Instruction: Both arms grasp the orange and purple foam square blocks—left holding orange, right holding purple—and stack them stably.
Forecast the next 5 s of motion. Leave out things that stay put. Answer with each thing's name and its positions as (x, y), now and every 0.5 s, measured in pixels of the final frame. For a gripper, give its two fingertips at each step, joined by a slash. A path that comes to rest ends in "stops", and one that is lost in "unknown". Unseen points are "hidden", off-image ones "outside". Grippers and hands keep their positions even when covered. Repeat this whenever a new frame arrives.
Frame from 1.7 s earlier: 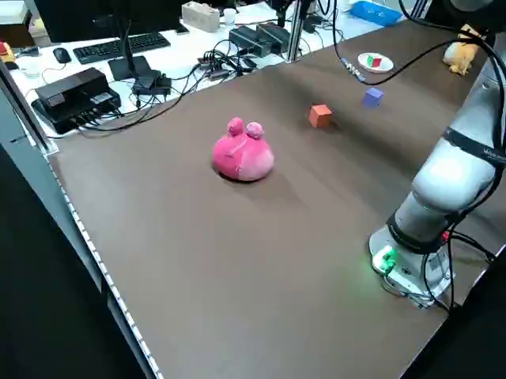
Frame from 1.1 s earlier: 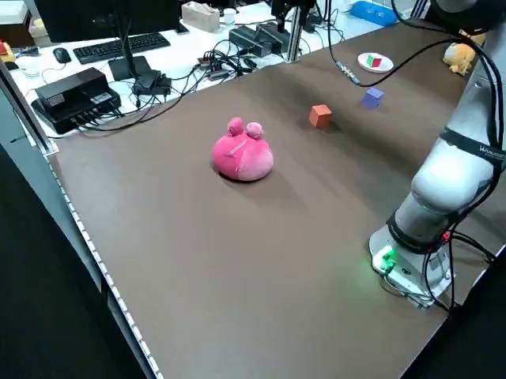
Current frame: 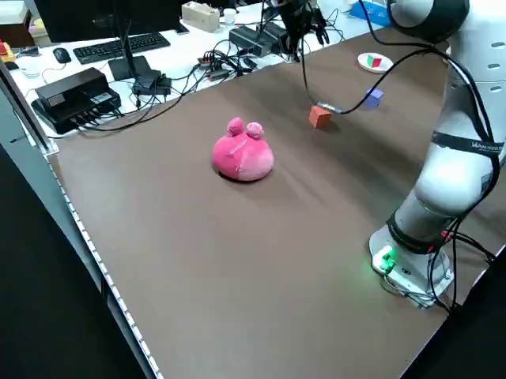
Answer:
left gripper: (295, 60)/(327, 45) (300, 64)/(330, 46) (306, 69)/(333, 46) (308, 69)/(335, 53) (310, 72)/(336, 66) (312, 81)/(335, 91) (316, 93)/(338, 105) (315, 96)/(337, 108) (313, 97)/(335, 110) (314, 101)/(334, 114) (314, 103)/(332, 116)
right gripper: outside outside outside outside (368, 69)/(391, 77) (367, 83)/(389, 94) (365, 86)/(388, 97) (364, 89)/(385, 99) (362, 91)/(383, 101) (363, 92)/(379, 100) (364, 89)/(378, 96)

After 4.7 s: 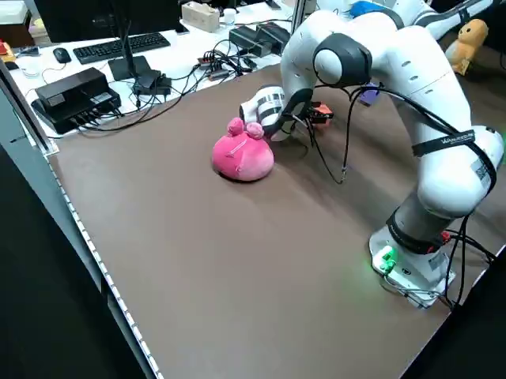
orange foam block: (320, 116) (320, 116) (320, 116) (320, 116) (320, 116) (320, 116) (321, 116) (322, 116) (324, 117) (324, 110) (336, 104)
left gripper: (314, 103)/(333, 116) (314, 103)/(332, 117) (314, 103)/(331, 117) (314, 103)/(330, 118) (314, 103)/(329, 118) (314, 103)/(329, 118) (314, 106)/(329, 120) (315, 111)/(330, 124) (317, 113)/(330, 123) (317, 106)/(330, 115) (329, 100)/(342, 109)
right gripper: (363, 92)/(377, 99) (366, 86)/(380, 94) (369, 81)/(382, 88) (371, 75)/(385, 82) (372, 73)/(386, 80) (374, 70)/(387, 77) (375, 68)/(389, 75) stops

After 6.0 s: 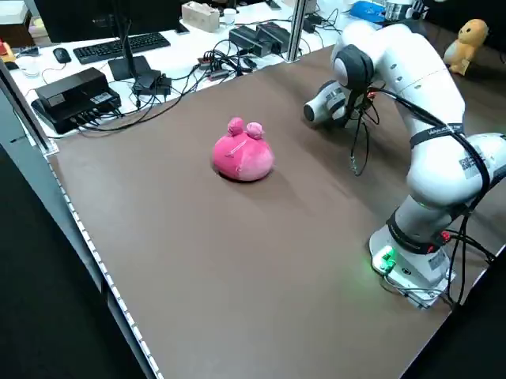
right gripper: (376, 67)/(390, 74) (374, 70)/(388, 77) (372, 73)/(386, 80) (371, 75)/(385, 82) (370, 77)/(384, 84) stops

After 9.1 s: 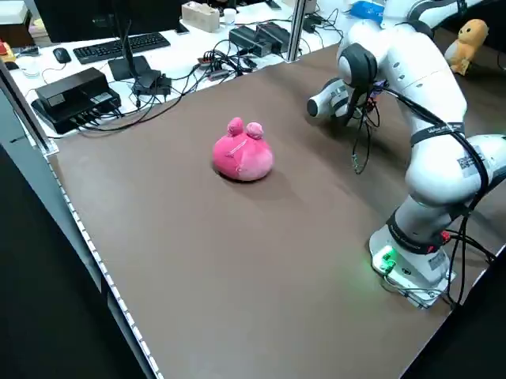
left gripper: (361, 96)/(374, 104) (359, 94)/(375, 105) (357, 93)/(375, 106) (354, 92)/(373, 105) (352, 92)/(370, 105) (346, 87)/(365, 100) (336, 78)/(356, 88) (328, 68)/(348, 76) (333, 53)/(356, 55) (330, 47)/(355, 42) (317, 52)/(343, 40)
right gripper: (368, 82)/(382, 89) (366, 81)/(384, 90) (365, 80)/(386, 89) (365, 75)/(386, 85) (365, 70)/(387, 80) (367, 61)/(389, 70) (369, 46)/(391, 54) (372, 32)/(394, 39) outside outside outside

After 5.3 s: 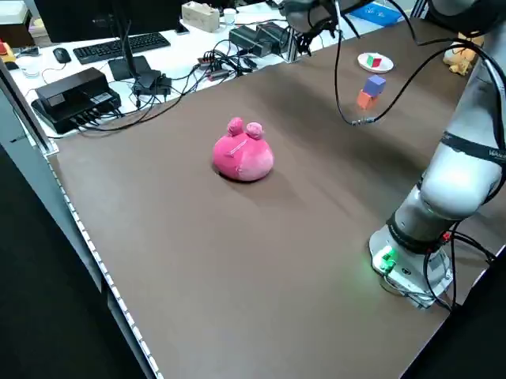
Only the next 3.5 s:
left gripper: (308, 55)/(334, 38) (303, 40)/(328, 27) (298, 25)/(321, 16) (293, 18)/(317, 11) (289, 16)/(314, 11) stops

